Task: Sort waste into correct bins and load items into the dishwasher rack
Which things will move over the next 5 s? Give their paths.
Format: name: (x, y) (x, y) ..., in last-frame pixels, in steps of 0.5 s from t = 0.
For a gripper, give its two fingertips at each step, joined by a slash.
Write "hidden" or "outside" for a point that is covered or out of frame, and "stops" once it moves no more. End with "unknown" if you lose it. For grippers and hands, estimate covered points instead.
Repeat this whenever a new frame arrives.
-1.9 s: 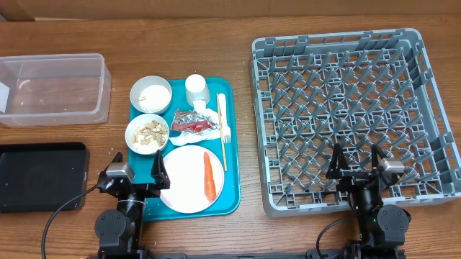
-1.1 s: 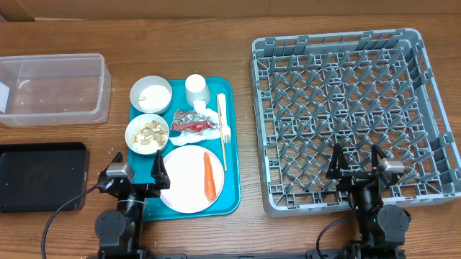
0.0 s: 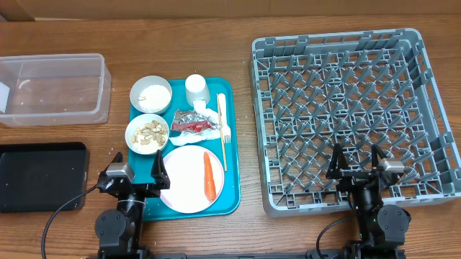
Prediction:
robot's left gripper: (121, 153)/(157, 151) (121, 153)/(158, 151) (121, 153)/(157, 151) (121, 153)/(157, 151) (121, 153)/(157, 151) (121, 153)/(158, 151) (125, 145)/(162, 148) (128, 141)/(167, 145) (148, 128)/(180, 125) (150, 142)/(182, 135) (149, 141)/(182, 136)

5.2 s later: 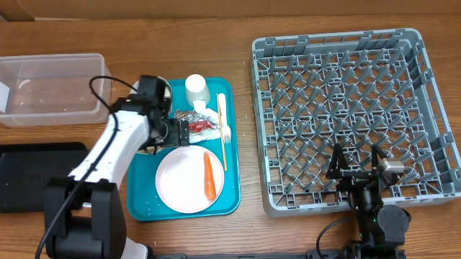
white bowl: (147, 134) (147, 134) (147, 134) (147, 134) (146, 134) (145, 137) (139, 130) (104, 133) (60, 142) (61, 155) (53, 151)
robot's left gripper: (151, 143)/(184, 140) (152, 141)/(181, 139) (161, 139)/(177, 139) (164, 138)/(171, 138) (166, 136)/(166, 136) (164, 138)/(165, 138) (159, 127)/(160, 127) (121, 120)/(121, 120) (72, 125)/(72, 125) (66, 140)/(66, 140) (51, 141)/(51, 140)

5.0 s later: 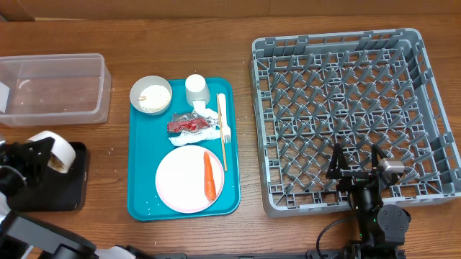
white bowl: (53, 151) (46, 150) (46, 149) (43, 149) (56, 145) (95, 129) (136, 136) (142, 140) (145, 138) (148, 138) (151, 137)
robot's left gripper: (51, 141)/(51, 140) (41, 142)/(41, 142) (37, 145)/(37, 145) (34, 145)/(34, 145) (44, 141)/(44, 141) (116, 120)/(116, 120) (159, 130)/(159, 130) (158, 135)/(159, 135) (160, 135)/(168, 134) (153, 109)/(166, 107) (150, 81)/(169, 81)

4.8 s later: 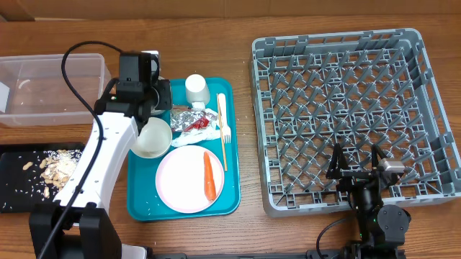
grey bowl: (151, 95) (151, 95) (151, 95) (151, 95) (151, 95) (149, 97) (146, 91) (88, 95) (49, 127) (40, 140) (37, 145)
robot's left gripper: (150, 89)/(166, 89) (155, 88)/(177, 89) (163, 96)/(179, 96) (162, 97)/(177, 98) (163, 98)/(175, 99) (168, 100)/(170, 100) (165, 92)/(165, 92) (114, 80)/(115, 80) (50, 112)/(50, 112) (40, 138)/(40, 138) (23, 145)/(23, 145)

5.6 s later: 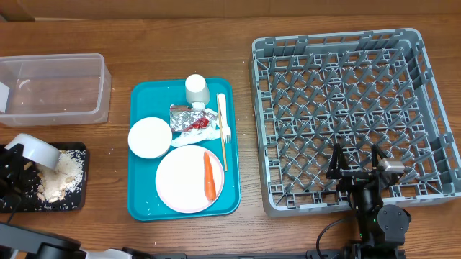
grey bowl: (33, 152) (35, 154) (30, 150) (41, 141) (92, 109) (134, 84) (140, 88) (142, 91) (145, 94) (147, 96) (149, 98)
robot's left gripper: (22, 146)/(21, 146) (20, 150)/(20, 149) (16, 147)/(16, 147) (13, 139)/(13, 139) (98, 94)/(98, 94) (144, 77)/(144, 77) (160, 79)/(161, 79) (162, 84)/(163, 84) (162, 90)/(165, 90) (159, 94)/(169, 92) (137, 71)/(167, 66)

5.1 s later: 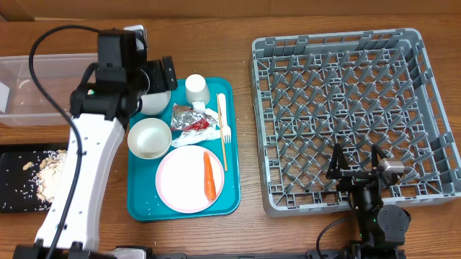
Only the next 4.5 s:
orange carrot: (209, 177) (209, 177) (209, 177) (209, 177) (209, 177) (206, 178) (195, 171) (155, 156) (91, 153) (40, 162)
robot's left gripper: (136, 74)/(172, 69) (179, 126)/(205, 119) (190, 160)/(221, 152) (188, 175)/(216, 164) (191, 183)/(216, 176) (198, 182)/(209, 179) (197, 184)/(204, 182) (152, 156)/(159, 152) (63, 160)/(67, 153) (26, 164)/(28, 156)

